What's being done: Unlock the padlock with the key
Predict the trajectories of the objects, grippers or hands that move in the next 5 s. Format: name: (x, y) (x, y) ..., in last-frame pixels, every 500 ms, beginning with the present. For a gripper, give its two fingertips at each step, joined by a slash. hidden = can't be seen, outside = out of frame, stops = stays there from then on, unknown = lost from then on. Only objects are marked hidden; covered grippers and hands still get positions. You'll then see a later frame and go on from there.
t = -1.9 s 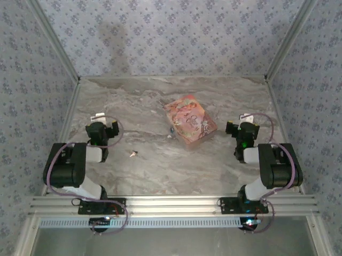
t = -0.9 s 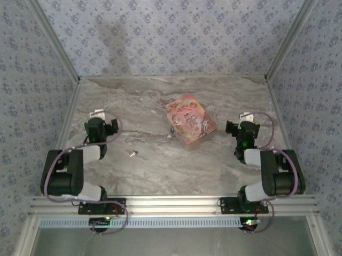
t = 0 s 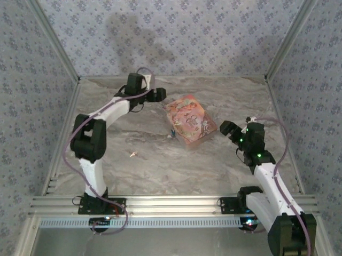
pink illustrated box: (190, 122) (190, 122) (190, 125) (186, 126) (181, 128) (178, 129) stops
small blue padlock: (173, 132) (173, 132) (175, 138) (176, 141) (176, 144) stops
robot's left gripper: (151, 94)/(164, 93) (168, 100)/(179, 100) (170, 113)/(180, 114) (167, 124)/(178, 124) (156, 130)/(168, 130) (149, 129)/(163, 128) (130, 139)/(142, 135) (127, 157)/(135, 152) (133, 155)/(139, 151) (135, 153)/(138, 151) (131, 151)/(134, 149)
robot's right gripper: (223, 124)/(236, 133) (213, 133)/(225, 142) (210, 133)/(221, 142) (207, 129)/(216, 137) (196, 118)/(205, 124) (193, 118)/(204, 124) (201, 115)/(213, 119) (193, 135)/(205, 135) (194, 137)/(206, 138) (196, 138)/(208, 139) (197, 139)/(209, 140)

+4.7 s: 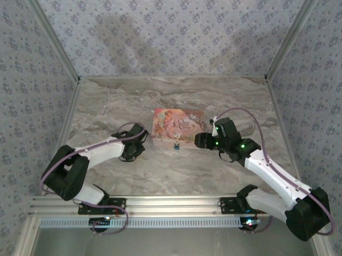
robot's left gripper: (135, 153)/(136, 152) (127, 150)/(133, 146) (132, 151)/(138, 147) (130, 153)/(136, 149) (130, 151)/(132, 150) (128, 149)/(133, 146) (130, 146)/(136, 144) (132, 146)/(133, 146) (133, 142)/(133, 142) (145, 130)/(145, 130) (164, 127)/(164, 127)
robot's right gripper: (197, 139)/(209, 140) (197, 139)/(209, 140) (198, 139)/(210, 140) (199, 138)/(211, 139) (201, 138)/(213, 140) (201, 139)/(212, 141) (201, 139)/(212, 141) (201, 138)/(213, 140) (201, 139)/(212, 140) (181, 141)/(188, 139) (171, 137)/(177, 134)

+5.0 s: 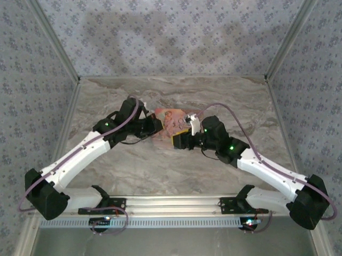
robot's left gripper: (163, 127)/(163, 127) (168, 127)/(168, 127) (170, 126)/(170, 126) (171, 127)/(171, 127) (170, 127)/(170, 127) (170, 126)/(170, 126) (166, 127)/(171, 124) (166, 118)/(169, 117) (174, 119)/(175, 119) (175, 119)/(176, 119) (177, 123)/(178, 123)
robot's right gripper: (171, 138)/(177, 135) (174, 125)/(179, 124) (173, 123)/(176, 123) (171, 119)/(175, 119) (170, 119)/(171, 120) (170, 119)/(171, 119) (175, 115)/(175, 115) (175, 113)/(175, 113) (174, 116)/(174, 116) (174, 116)/(174, 115) (175, 113)/(175, 113)

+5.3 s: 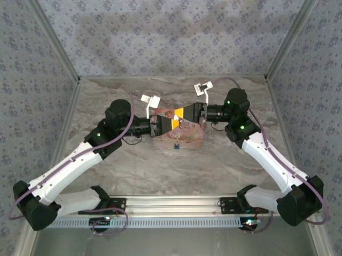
small silver key: (177, 119) (176, 118) (176, 118) (176, 118) (175, 117) (174, 116) (173, 114) (172, 114) (172, 115) (170, 114) hidden
robot's left gripper: (178, 124)/(178, 124) (176, 125)/(178, 125) (173, 123)/(176, 123) (174, 120)/(175, 121) (175, 120)/(175, 120) (174, 119)/(174, 119) (173, 117)/(173, 117) (172, 116)/(172, 116) (172, 116)/(173, 116) (161, 115)/(167, 113) (161, 115)/(168, 112)
robot's right gripper: (175, 112)/(175, 112) (175, 112)/(175, 112) (175, 113)/(175, 113) (174, 115)/(174, 115) (174, 114)/(174, 114) (178, 117)/(179, 117) (175, 116)/(175, 116) (174, 115)/(174, 115) (172, 119)/(172, 119) (182, 117)/(182, 116) (185, 119)/(185, 119)

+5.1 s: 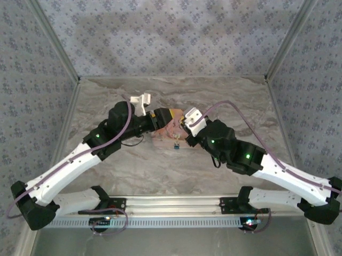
robot's left gripper: (165, 117)/(173, 113) (169, 116)/(177, 112) (167, 113)/(175, 108) (173, 115)/(179, 111) (177, 113)/(178, 112) (175, 112)/(175, 112) (170, 108)/(170, 108) (178, 109)/(178, 109) stops
robot's right gripper: (183, 119)/(183, 118) (181, 118)/(182, 117) (181, 118)/(181, 118) (179, 120)/(179, 119) (179, 119)/(180, 118) (182, 120)/(188, 116) (202, 110)/(206, 108) (191, 106)/(192, 107) (185, 110)/(185, 110) (183, 112)/(183, 112) (183, 113)/(182, 112)

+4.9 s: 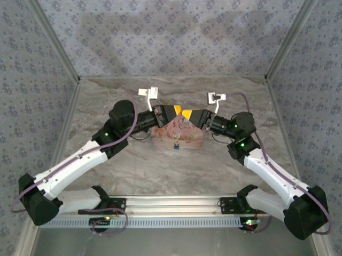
robot's left gripper: (180, 108)/(180, 108) (180, 108)/(180, 108) (180, 108)/(180, 108) (169, 114)/(176, 113) (166, 125)/(174, 124) (179, 114)/(182, 115) (182, 114)/(182, 114) stops
robot's right gripper: (183, 112)/(183, 112) (182, 113)/(182, 113) (183, 113)/(183, 113) (191, 112)/(191, 112) (189, 116)/(189, 116) (185, 120)/(185, 120) (186, 117)/(186, 117) (185, 119)/(185, 119) (187, 117)/(188, 116) stops

